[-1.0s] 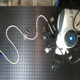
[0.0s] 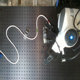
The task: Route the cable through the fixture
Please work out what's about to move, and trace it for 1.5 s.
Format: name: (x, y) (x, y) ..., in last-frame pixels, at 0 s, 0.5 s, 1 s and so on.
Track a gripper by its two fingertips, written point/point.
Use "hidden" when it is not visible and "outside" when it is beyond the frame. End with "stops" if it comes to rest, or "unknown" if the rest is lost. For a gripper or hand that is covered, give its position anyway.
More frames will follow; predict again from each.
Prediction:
robot's right gripper: (58, 39)/(58, 38) (57, 38)/(57, 37) (56, 37)/(57, 37) (55, 33)/(56, 33)

